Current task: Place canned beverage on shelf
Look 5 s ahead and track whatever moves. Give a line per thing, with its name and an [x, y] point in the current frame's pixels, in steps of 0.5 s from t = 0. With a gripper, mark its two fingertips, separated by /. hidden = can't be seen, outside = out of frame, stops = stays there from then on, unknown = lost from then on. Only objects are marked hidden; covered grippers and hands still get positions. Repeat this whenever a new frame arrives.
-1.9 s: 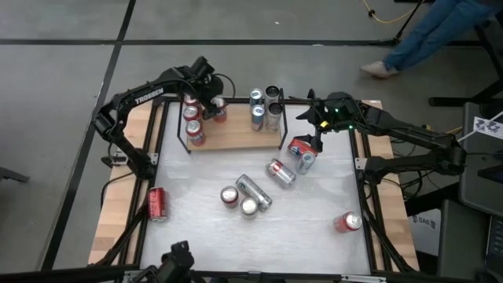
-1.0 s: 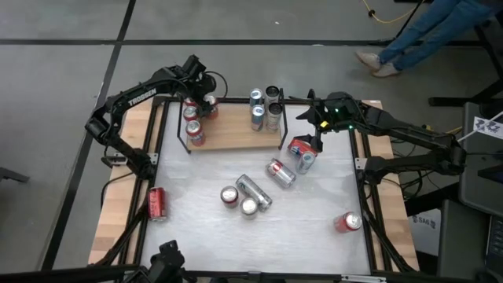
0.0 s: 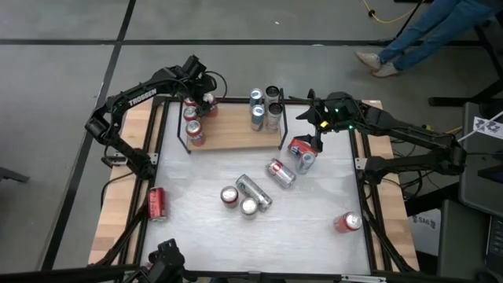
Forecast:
robot's left gripper: [206, 94]/[211, 107] [206, 95]/[211, 109] [205, 93]/[211, 108] [206, 93]/[212, 108] [209, 87]/[216, 102] [217, 77]/[224, 93] [229, 89]/[233, 106] [234, 97]/[237, 115] stops
robot's right gripper: [294, 137]/[296, 119] [294, 137]/[296, 119] [294, 137]/[296, 119] [294, 137]/[296, 119] [294, 137]/[296, 119] [295, 126]/[303, 109] [306, 129]/[317, 116] [306, 139]/[316, 129] [303, 146]/[312, 135] [304, 154]/[311, 144] [302, 156]/[309, 146]

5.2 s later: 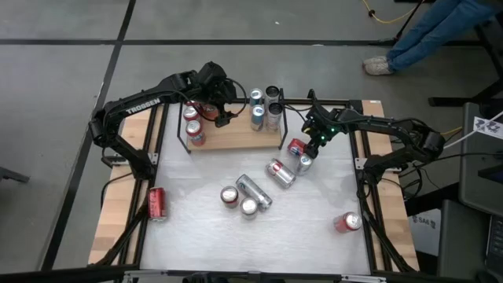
red can with blue logo: [302, 149] [302, 149] [304, 143] [307, 136] [308, 132] [310, 123] [313, 114] [305, 116] [289, 133] [275, 150] [273, 150]
robot's left gripper: [235, 98]/[238, 116] [235, 98]/[238, 116] [235, 98]/[238, 116] [237, 96]/[240, 114] [237, 96]/[240, 114] [237, 96]/[240, 114] [247, 92]/[250, 111] [259, 98]/[261, 118] [263, 113]/[264, 132] [266, 128]/[265, 148] [264, 130]/[265, 150]
robot's right gripper: [302, 155]/[309, 144] [304, 154]/[313, 145] [307, 148]/[317, 138] [308, 149]/[318, 139] [308, 148]/[316, 140] [308, 143]/[316, 135] [312, 131]/[321, 123] [303, 126]/[308, 115] [286, 150]/[287, 136] [274, 163]/[275, 148] [272, 162]/[273, 146]

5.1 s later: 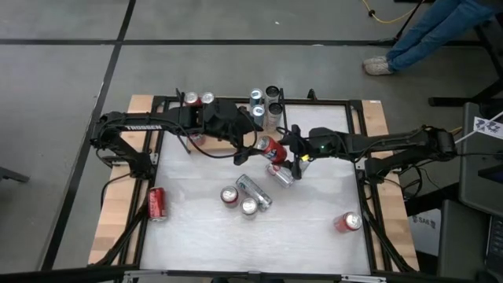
red can with blue logo: [272, 150] [270, 149] [272, 153] [273, 161] [273, 163] [273, 164] [262, 156] [251, 147] [231, 128] [218, 120] [214, 120]
robot's left gripper: [263, 131]/[264, 151] [267, 137]/[268, 157] [268, 141]/[268, 161] [269, 149]/[267, 169] [270, 153]/[267, 174] [270, 155]/[267, 172] [268, 155]/[267, 171] [252, 143]/[252, 158] [229, 118]/[230, 131] [214, 109]/[216, 122] [210, 112]/[213, 124]
robot's right gripper: [271, 161]/[272, 146] [270, 160]/[270, 144] [272, 164]/[272, 148] [274, 172]/[272, 157] [276, 177]/[272, 162] [276, 177]/[272, 162] [275, 177]/[271, 160] [278, 160]/[278, 141] [277, 156]/[278, 136] stops

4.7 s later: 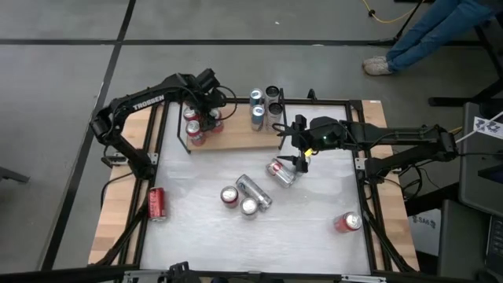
robot's left gripper: [213, 112]/[215, 124] [210, 112]/[212, 124] [209, 112]/[212, 125] [208, 110]/[211, 123] [207, 107]/[211, 121] [209, 106]/[214, 120] [218, 122]/[221, 135] [212, 119]/[216, 131] [216, 124]/[220, 136] [225, 134]/[227, 146] [229, 144]/[229, 159]

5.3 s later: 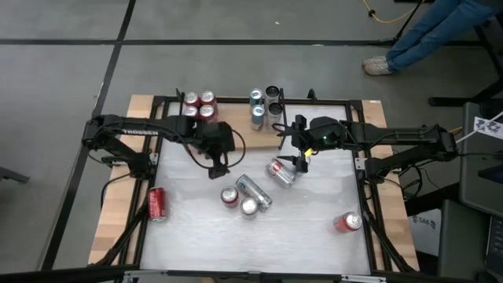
robot's left gripper: [228, 153]/[230, 171] [229, 172]/[235, 190] [225, 181]/[237, 195] [226, 186]/[239, 201] [227, 187]/[238, 202] [230, 186]/[236, 200] [235, 192]/[233, 207] [236, 198]/[228, 212] stops

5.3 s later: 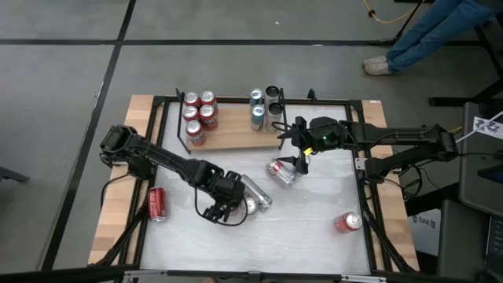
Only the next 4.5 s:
robot's left gripper: [236, 197]/[227, 213] [237, 194]/[228, 211] [235, 192]/[231, 210] [232, 190]/[236, 207] [231, 190]/[235, 208] [231, 190]/[235, 208] [231, 194]/[235, 211] [231, 194]/[235, 212] [231, 195]/[234, 211] [233, 191]/[234, 207]

